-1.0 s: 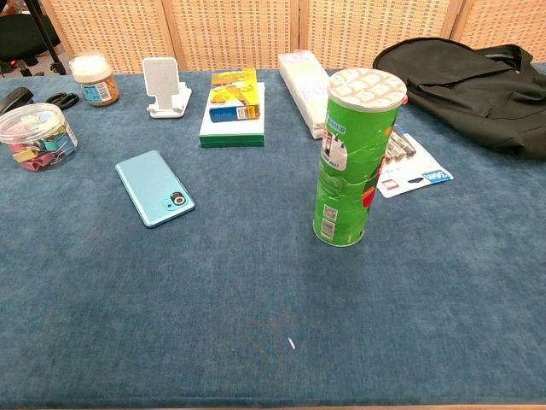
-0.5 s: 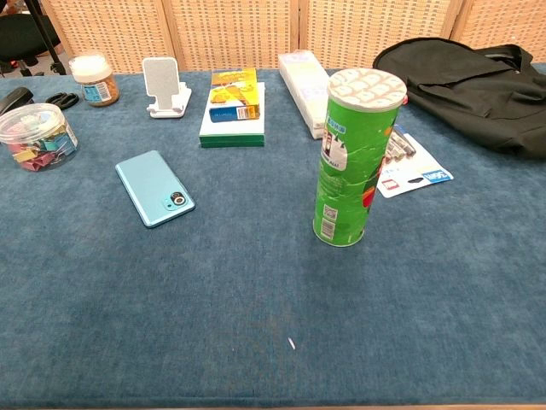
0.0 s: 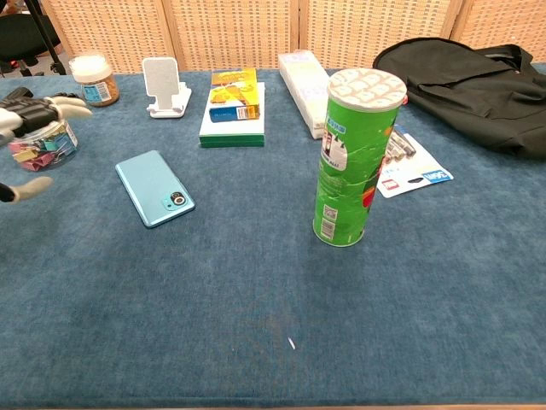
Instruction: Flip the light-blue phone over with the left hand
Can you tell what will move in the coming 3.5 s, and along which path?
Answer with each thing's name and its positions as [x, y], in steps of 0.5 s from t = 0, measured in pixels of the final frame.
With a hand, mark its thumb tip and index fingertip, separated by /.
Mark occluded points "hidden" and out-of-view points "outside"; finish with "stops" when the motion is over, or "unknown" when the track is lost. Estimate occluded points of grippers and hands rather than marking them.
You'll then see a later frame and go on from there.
light-blue phone: [154, 188] [154, 188] [154, 188] [154, 188] [158, 186] [161, 177] [173, 175] [179, 174]
left five-fingered robot hand: [51, 180]/[90, 113] [97, 195]/[136, 138] [114, 194]/[151, 139] [126, 195]/[165, 145] [131, 195]/[171, 155] [131, 169]/[166, 161] [160, 142]/[197, 116] [128, 144]/[160, 66]

